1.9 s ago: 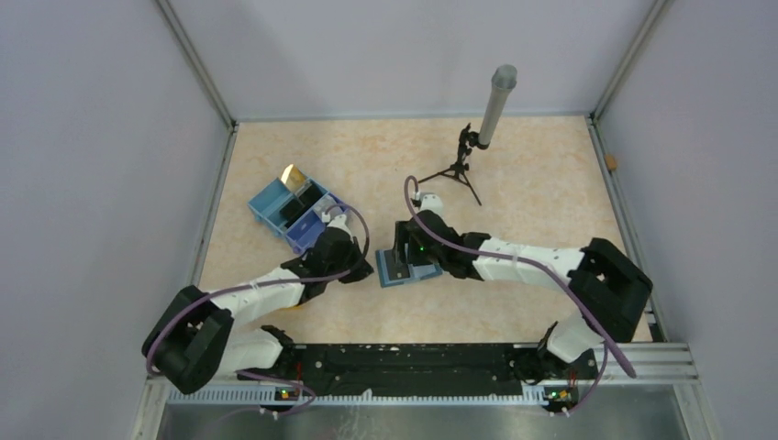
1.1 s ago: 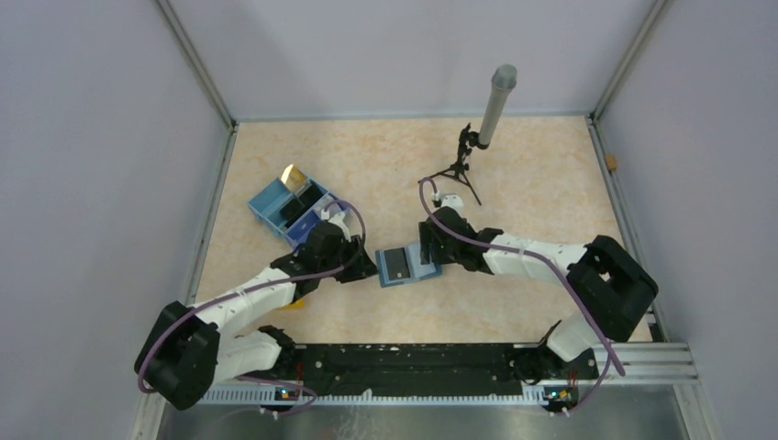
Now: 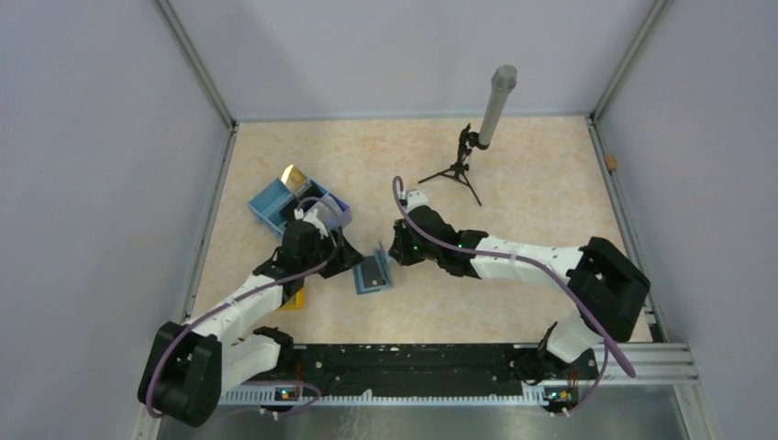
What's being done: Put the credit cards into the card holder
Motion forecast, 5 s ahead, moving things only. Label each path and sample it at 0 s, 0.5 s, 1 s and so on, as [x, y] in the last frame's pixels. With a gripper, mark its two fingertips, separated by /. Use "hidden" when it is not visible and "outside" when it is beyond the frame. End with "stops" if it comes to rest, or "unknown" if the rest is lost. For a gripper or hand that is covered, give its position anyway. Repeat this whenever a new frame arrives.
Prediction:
teal card holder: [373, 271] [353, 281] [373, 273] [415, 256] [402, 258] [399, 259] [399, 259] [397, 260] [394, 260] [396, 251] [393, 236]
black credit card: [372, 271] [347, 284] hidden hidden hidden hidden hidden hidden hidden hidden hidden
robot's left gripper: [351, 264]/[364, 258] [332, 268]/[352, 259] [334, 268]/[357, 259] [347, 271]/[368, 263] [353, 269]/[372, 261] [361, 260]/[380, 253] [367, 246]/[389, 240] [376, 254]/[388, 253] [376, 257]/[381, 256] [362, 254]/[383, 251] [369, 222]/[390, 214]
robot's right gripper: [391, 252]/[392, 252] [363, 269]/[363, 269] [411, 241]/[413, 241] [420, 249]/[421, 248] [396, 255]/[418, 249] [423, 244]/[443, 243] [408, 255]/[423, 256] [408, 260]/[421, 261] [399, 265]/[408, 267] [402, 261]/[403, 262] [401, 245]/[402, 244]

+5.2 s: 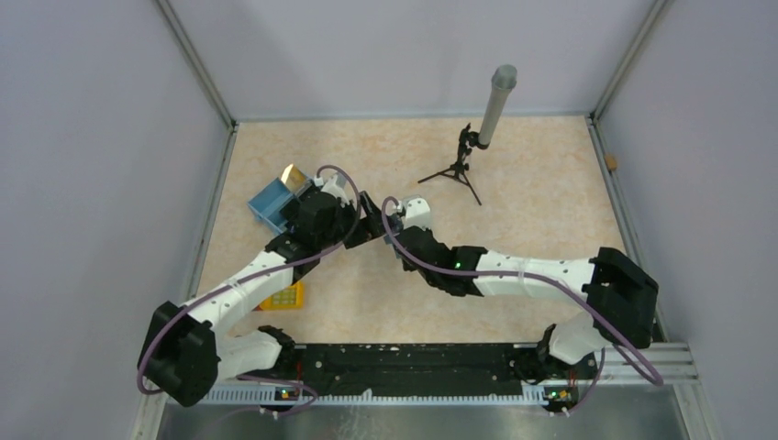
teal card holder: [391, 228] hidden [394, 233] [396, 246] [399, 252] [395, 252] [394, 255] stops
robot's left gripper: [375, 232]/[397, 223] [387, 233]/[399, 229] [390, 236]/[391, 235] [393, 244]/[394, 245] [396, 247]/[397, 247] [394, 245]/[395, 245] [391, 248]/[391, 248] stops
robot's right gripper: [404, 246]/[405, 245] [396, 247]/[397, 246] [388, 256]/[414, 242] [415, 251]/[437, 243] [397, 261]/[412, 253] [387, 263]/[401, 257] [408, 247]/[425, 241] [409, 252]/[419, 248] [413, 251]/[414, 251] [411, 252]/[411, 252] [403, 253]/[403, 253]

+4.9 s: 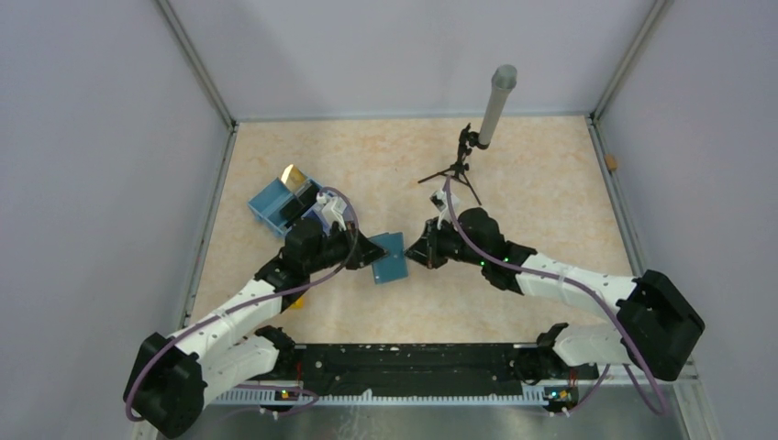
teal card holder: [389, 258] [388, 259] [388, 260] [383, 270] [375, 271] [373, 284] [379, 290] stops
robot's left gripper: [386, 251]/[387, 251] [386, 253]/[387, 252] [386, 251]/[387, 250] [378, 270]/[380, 269] [371, 253]/[373, 253] [366, 275]/[377, 278] [368, 279]/[382, 282] [361, 288]/[384, 291] [363, 287]/[386, 286] [369, 286]/[386, 285] [376, 291]/[389, 289]
robot's right gripper: [403, 253]/[404, 253] [399, 257]/[399, 257] [393, 261]/[393, 261] [406, 260]/[416, 257] [418, 266]/[429, 264] [427, 270]/[439, 268] [428, 271]/[439, 270] [416, 284]/[431, 284] [399, 296]/[410, 298] [392, 290]/[399, 292] [391, 289]/[395, 290]

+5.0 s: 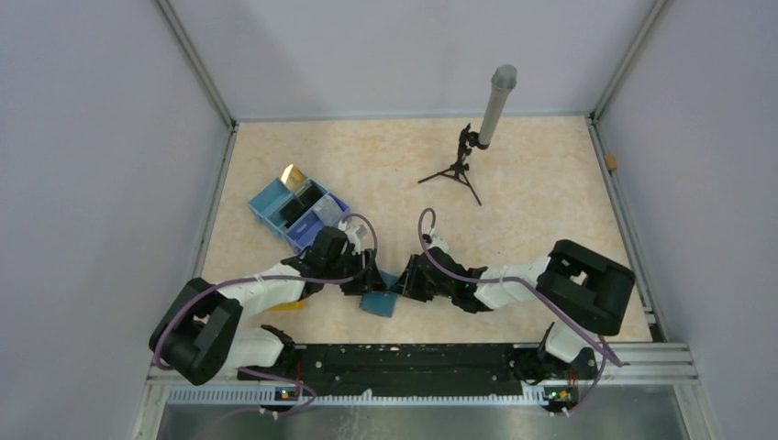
robot's left gripper: [376, 291]/[389, 290] [379, 294]/[382, 293] [376, 287]/[379, 287] [390, 288]/[392, 289] [392, 296]/[393, 297] [391, 294]/[392, 298] [384, 285]/[384, 285] [373, 284]/[374, 285] stops
robot's right gripper: [391, 289]/[395, 290] [394, 283]/[401, 284] [389, 275]/[407, 278] [394, 270]/[407, 261] [387, 276]/[394, 268] [392, 275]/[393, 274] [397, 268]/[410, 261] [397, 281]/[409, 281] [389, 279]/[395, 280] [389, 283]/[393, 284] [390, 283]/[390, 283]

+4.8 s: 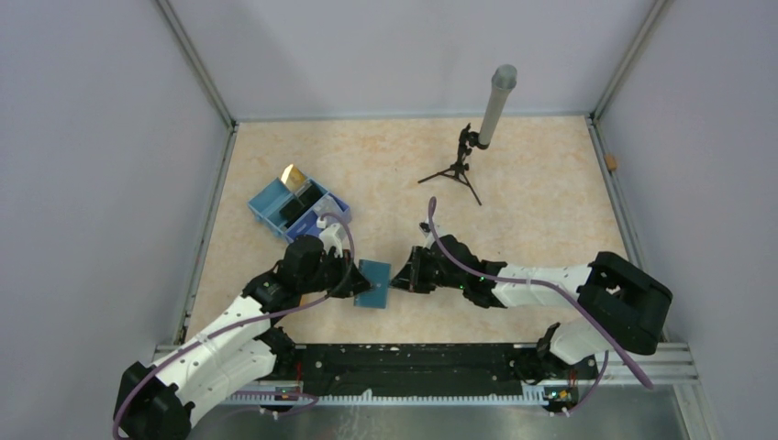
robot's left gripper: [371, 285]/[372, 285] [370, 283]/[371, 283] [373, 290]/[374, 290] [374, 292]/[375, 292] [375, 292]/[376, 292] [375, 293]/[376, 293] [374, 293]/[375, 293] [376, 294]/[377, 294] [380, 296]/[381, 296] stops

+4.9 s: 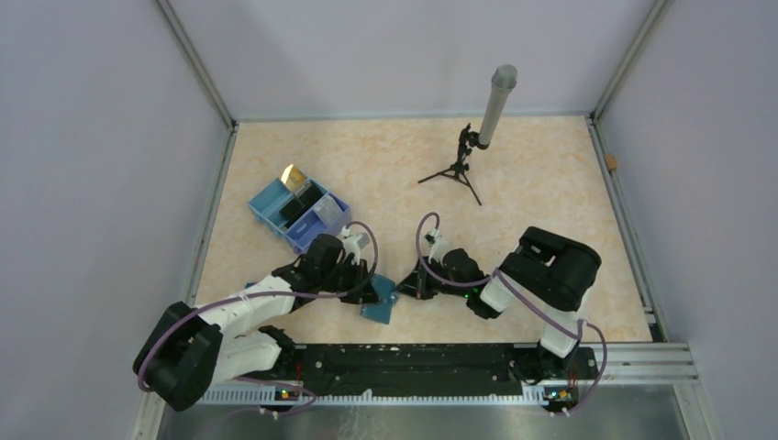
robot's right gripper: [395, 287]/[396, 287] [399, 286]/[410, 285] [386, 284]/[400, 287] [377, 286]/[389, 288] [376, 289]/[379, 290] [376, 296]/[385, 297] [381, 293]/[385, 293] stops

